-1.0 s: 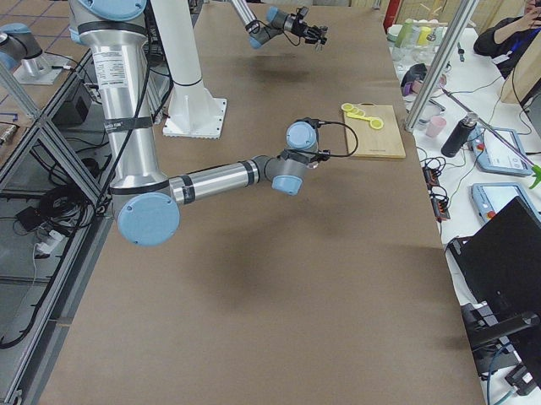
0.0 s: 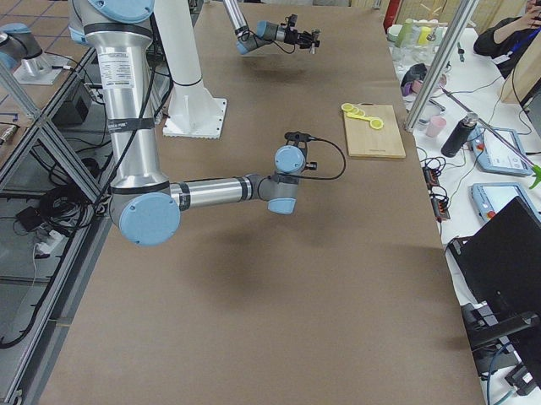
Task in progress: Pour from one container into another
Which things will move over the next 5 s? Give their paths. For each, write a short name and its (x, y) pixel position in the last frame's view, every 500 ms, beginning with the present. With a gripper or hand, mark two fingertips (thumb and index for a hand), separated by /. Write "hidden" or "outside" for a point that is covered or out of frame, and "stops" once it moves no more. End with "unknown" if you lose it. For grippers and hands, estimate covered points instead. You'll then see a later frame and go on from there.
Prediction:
metal jigger: (313, 43) (308, 43) (304, 44) (299, 44) (295, 48) (291, 52) stops
robot's left gripper: (321, 42)/(320, 44) (320, 44)/(320, 47) (315, 41)/(315, 43) (304, 43)/(305, 45) (300, 47)/(300, 49) (298, 51)/(298, 53) (297, 51)/(298, 55) (294, 48)/(296, 56) (294, 38)/(295, 46) (293, 26)/(294, 34) (298, 25)/(299, 35)
robot's right gripper: (293, 165)/(305, 166) (278, 159)/(289, 160) (271, 162)/(282, 162) (268, 164)/(279, 164) (267, 164)/(278, 165) (267, 166)/(281, 167) (267, 166)/(287, 168) (265, 170)/(286, 172) (267, 177)/(289, 180) (291, 189)/(313, 196) (310, 197)/(331, 209)

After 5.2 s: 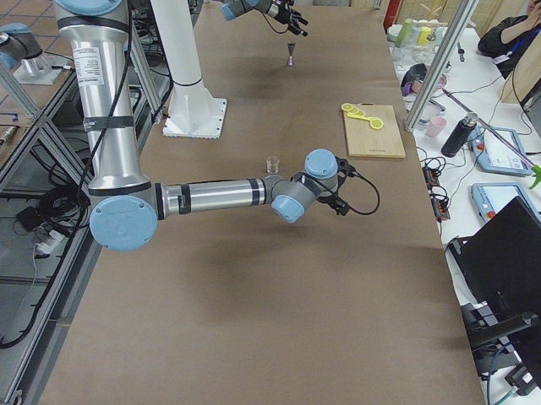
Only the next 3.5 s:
person's hand: (539, 12)/(539, 3) (539, 13)/(539, 5) (539, 14)/(539, 7) (523, 23)/(523, 22) (503, 34)/(501, 40) (494, 34)/(490, 40) (487, 33)/(480, 37) (483, 32)/(474, 35)
robot's left gripper: (308, 23)/(308, 34) (330, 24)/(328, 32) (331, 11)/(333, 18) (318, 5)/(324, 11) (309, 2)/(310, 8) outside/(306, 5) stops
robot's right gripper: (319, 199)/(339, 213) (327, 213)/(345, 231) (325, 232)/(337, 257) (307, 235)/(310, 262) (298, 242)/(298, 271) (300, 254)/(301, 282) stops

